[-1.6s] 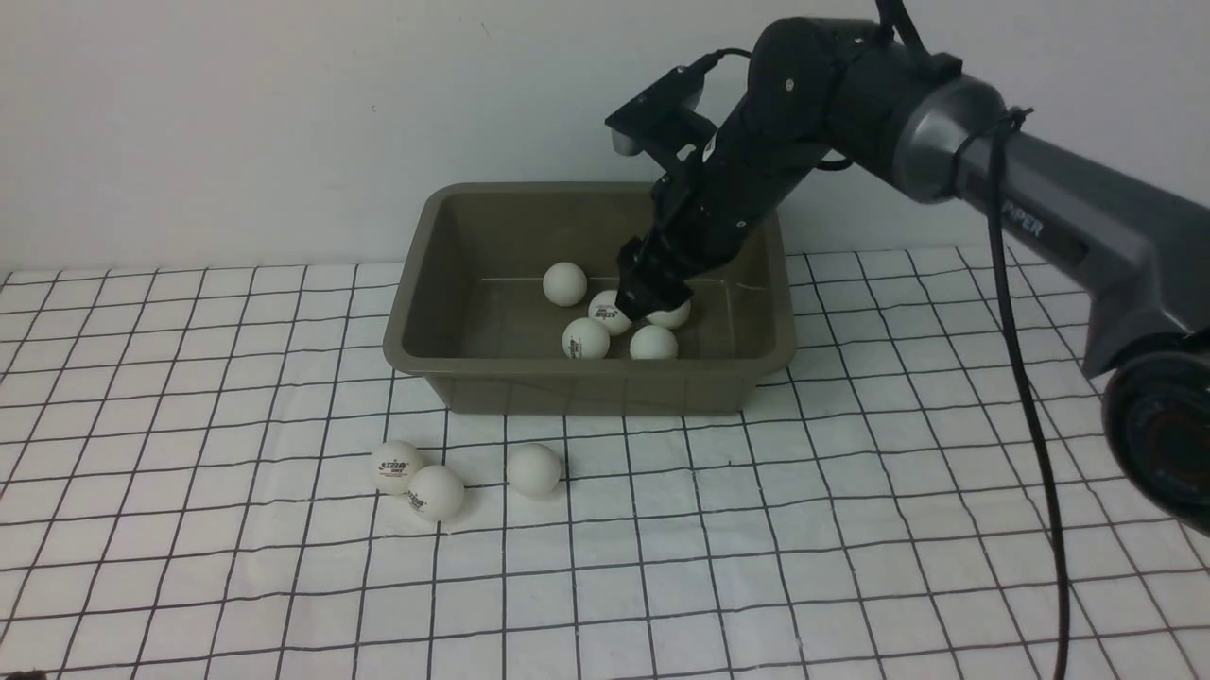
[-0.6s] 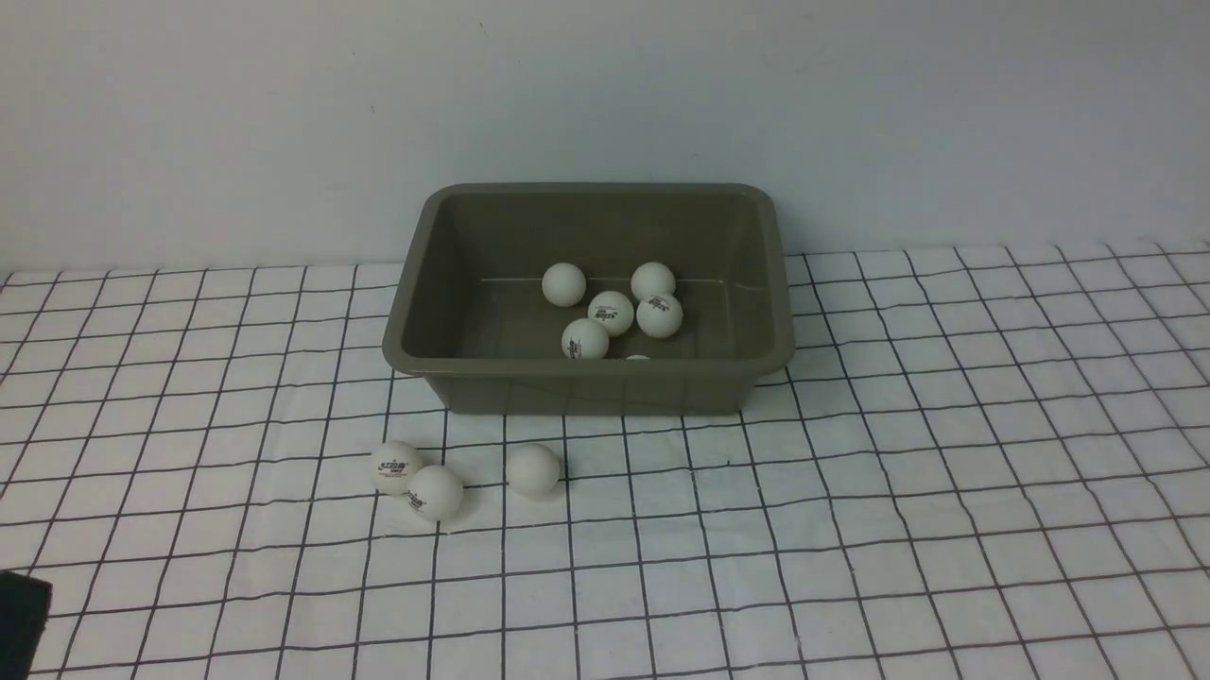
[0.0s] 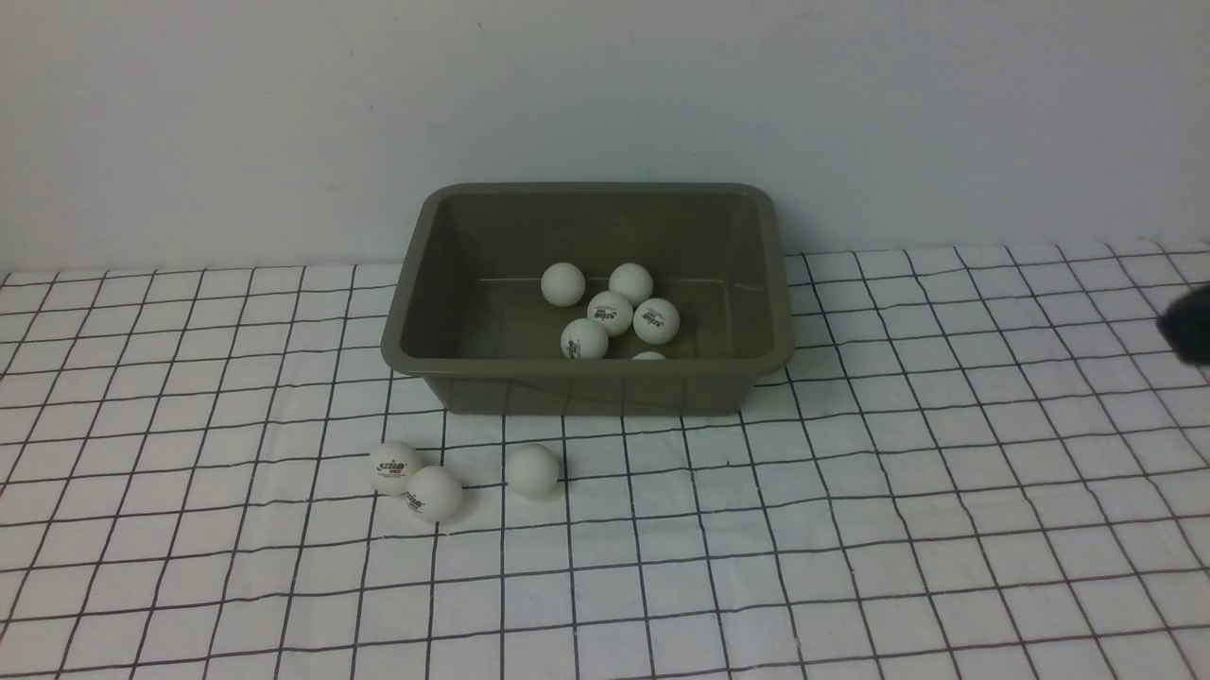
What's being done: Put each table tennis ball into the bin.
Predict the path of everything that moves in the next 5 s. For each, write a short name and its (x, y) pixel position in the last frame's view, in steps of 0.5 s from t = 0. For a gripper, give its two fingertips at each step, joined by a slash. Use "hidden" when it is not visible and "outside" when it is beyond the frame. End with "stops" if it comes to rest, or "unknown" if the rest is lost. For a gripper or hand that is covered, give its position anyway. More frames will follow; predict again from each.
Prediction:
white table tennis ball: (395, 467) (395, 467) (395, 467) (395, 467) (395, 467) (395, 467) (395, 467) (395, 467) (395, 467) (340, 419) (330, 371)
robot's left gripper: outside (19, 308)/(19, 308) (169, 372)/(169, 373) (111, 265)/(111, 265) (127, 587)/(127, 587) (261, 441)/(274, 442) (310, 399)/(386, 409) (347, 443)/(419, 455) (368, 459)/(424, 467) (335, 457)/(380, 469) (353, 304)/(403, 321)
robot's right gripper: (1180, 337)/(1180, 337) (1158, 572)/(1158, 572) (1135, 593)/(1135, 593) (1137, 631)/(1137, 631) (1136, 633)/(1136, 633) (1113, 641)/(1113, 641) (1103, 646)/(1103, 646) (1095, 647)/(1095, 647) stops

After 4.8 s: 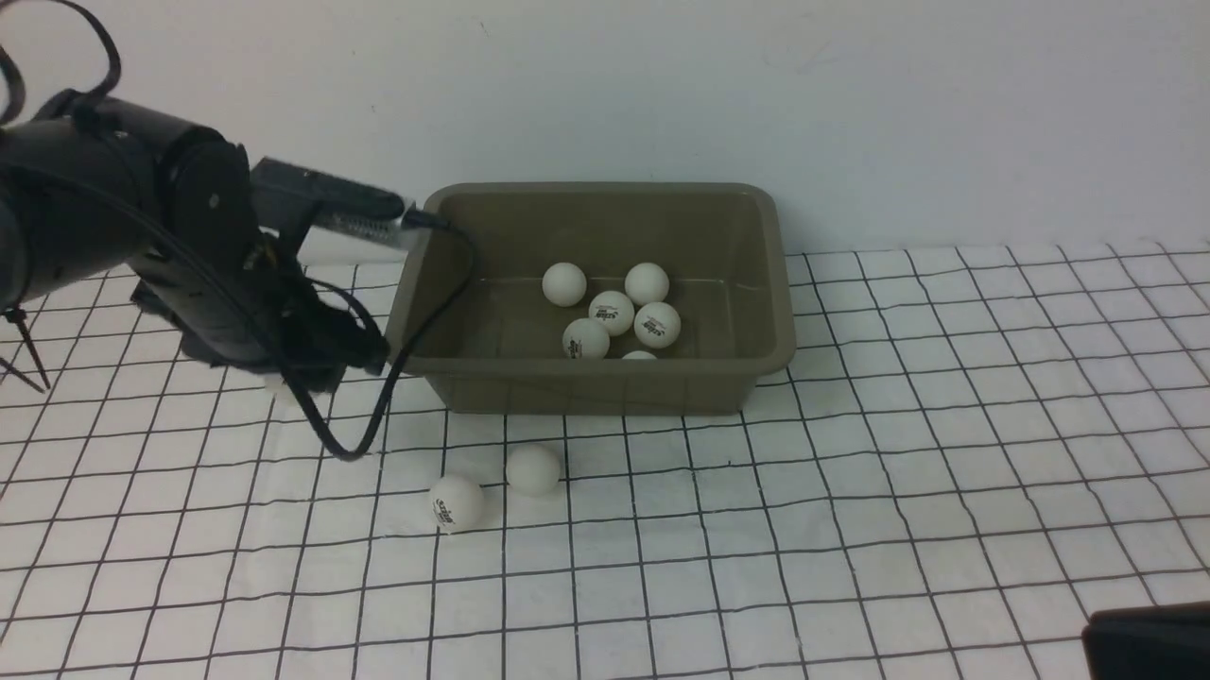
white table tennis ball: (287, 376) (393, 364) (499, 352) (541, 348) (541, 348) (541, 348) (541, 348) (541, 348) (544, 343) (562, 319) (574, 304)
white table tennis ball: (456, 502) (456, 502) (456, 502) (456, 502) (456, 502) (456, 502) (447, 498) (435, 426) (475, 250) (475, 320) hidden
robot's left gripper: (277, 381)/(328, 396) (453, 257)/(499, 272) (467, 242)/(531, 267) (412, 294)/(471, 314) (399, 468)/(454, 488) (415, 467)/(486, 494) (430, 496)/(490, 519) (412, 453)/(457, 472) (480, 240)/(525, 256) (486, 288)/(550, 313) (479, 289)/(549, 307)

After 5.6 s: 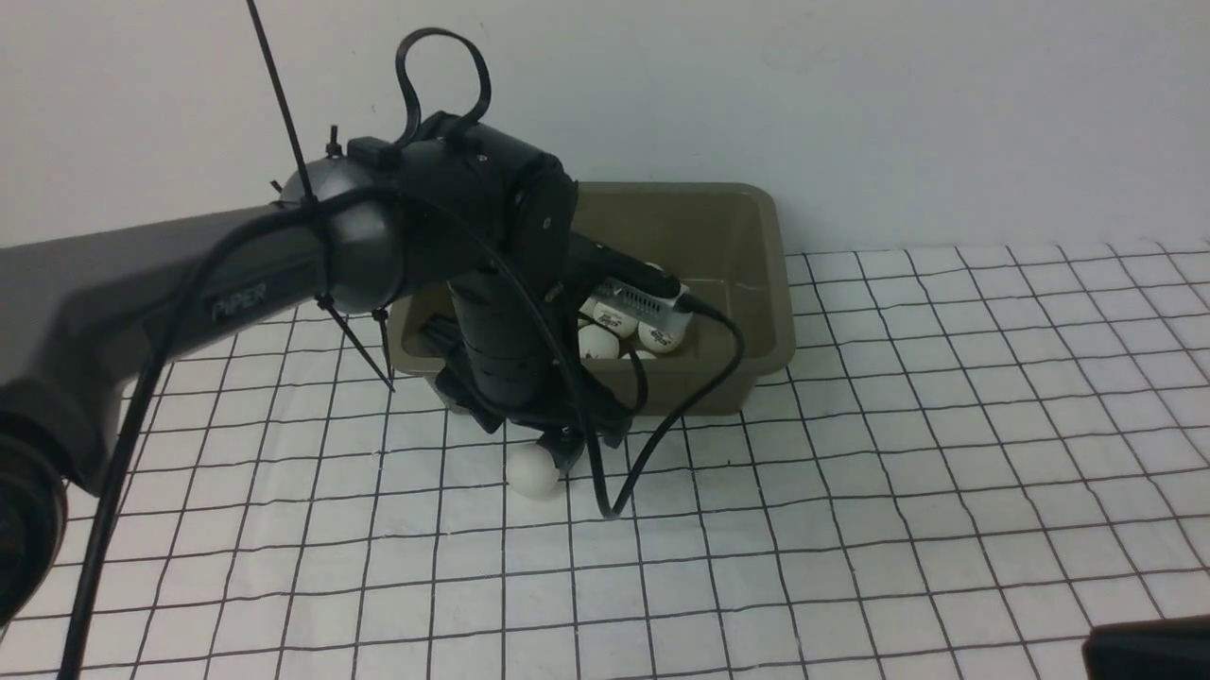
white table tennis ball: (535, 470) (535, 470) hidden hidden hidden hidden (499, 272) (506, 272) (517, 273) stops
robot's left gripper: (506, 426)/(566, 460) (519, 426)/(576, 460) (511, 457)/(564, 492) (498, 483)/(536, 510) (489, 275)/(535, 304) (538, 256)/(573, 292) (500, 188)/(550, 218) outside (351, 91)/(351, 91) (245, 97)/(245, 97) (104, 118)/(104, 118)
robot's right gripper: (1094, 659)/(1094, 659) (1094, 661)/(1094, 661) (1094, 661)/(1094, 661) (1094, 661)/(1094, 661) (1094, 648)/(1094, 648) (1094, 665)/(1094, 665) (1163, 536)/(1163, 536) outside outside outside outside

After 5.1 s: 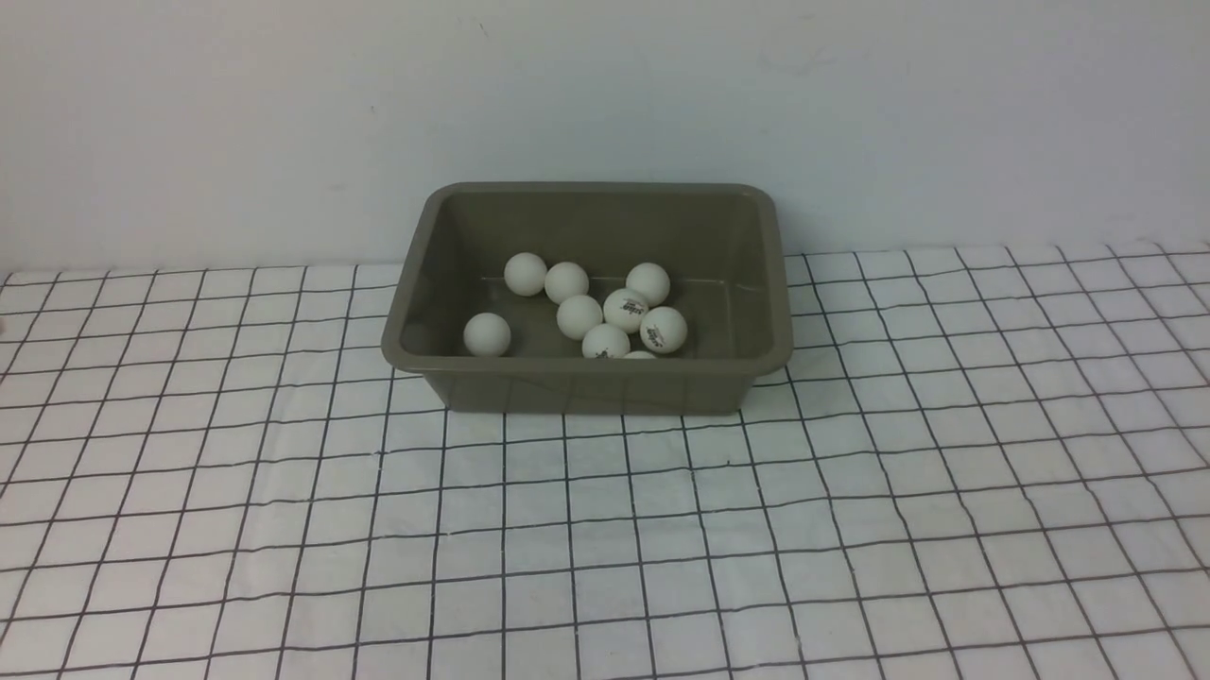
robot's left gripper: outside outside outside outside (34, 641)/(34, 641) outside stops

